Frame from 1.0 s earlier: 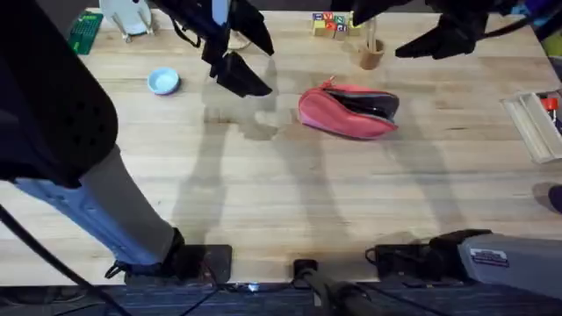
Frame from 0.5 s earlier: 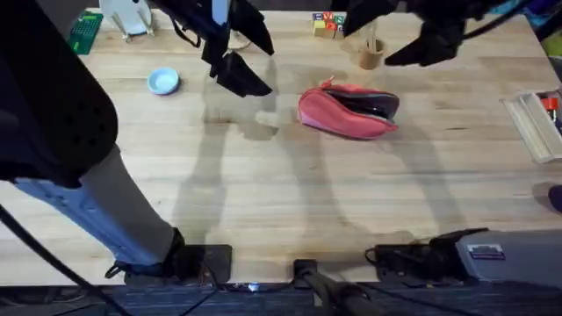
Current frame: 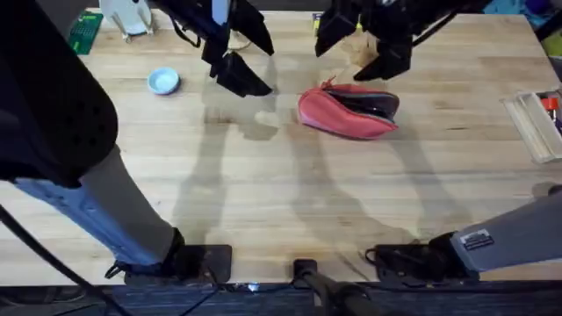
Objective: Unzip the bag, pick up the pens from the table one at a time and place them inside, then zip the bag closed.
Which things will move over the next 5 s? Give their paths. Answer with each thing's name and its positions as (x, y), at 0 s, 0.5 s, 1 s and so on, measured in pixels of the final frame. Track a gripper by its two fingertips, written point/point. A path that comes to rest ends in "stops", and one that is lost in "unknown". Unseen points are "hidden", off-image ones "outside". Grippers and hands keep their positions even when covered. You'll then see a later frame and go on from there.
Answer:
robot's left gripper: (274, 53)/(272, 87) (274, 53)/(272, 87) (274, 53)/(272, 87) (274, 53)/(272, 87) (274, 53)/(272, 87) (274, 53)/(272, 87) (274, 52)/(272, 86) (274, 52)/(272, 86) (279, 48)/(277, 82) (293, 65)/(291, 92) (317, 80)/(312, 106)
robot's right gripper: (321, 51)/(355, 73) (311, 65)/(343, 83) (303, 68)/(334, 83) (311, 76)/(323, 81) (316, 79)/(317, 79) (316, 79)/(317, 79) (317, 68)/(317, 68) stops

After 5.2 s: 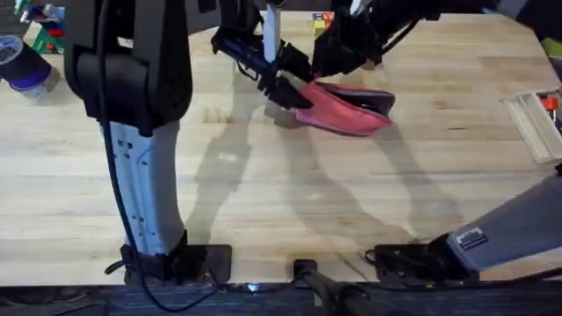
robot's left gripper: (317, 85)/(314, 101) (316, 93)/(316, 93) (317, 94)/(317, 94) (317, 94)/(317, 94) (318, 94)/(318, 94) (321, 96)/(321, 96) (317, 95)/(317, 95) (317, 95)/(317, 95) (317, 95)/(317, 95) (319, 82)/(313, 108) (311, 73)/(307, 101)
robot's right gripper: (317, 68)/(317, 68) (321, 70)/(321, 70) (347, 89)/(347, 89) (377, 93)/(377, 93) (411, 91)/(411, 91) (427, 111)/(427, 111) (428, 135)/(428, 135) (450, 88)/(450, 88) (423, 91)/(450, 95) (410, 91)/(460, 99) (410, 91)/(460, 99)

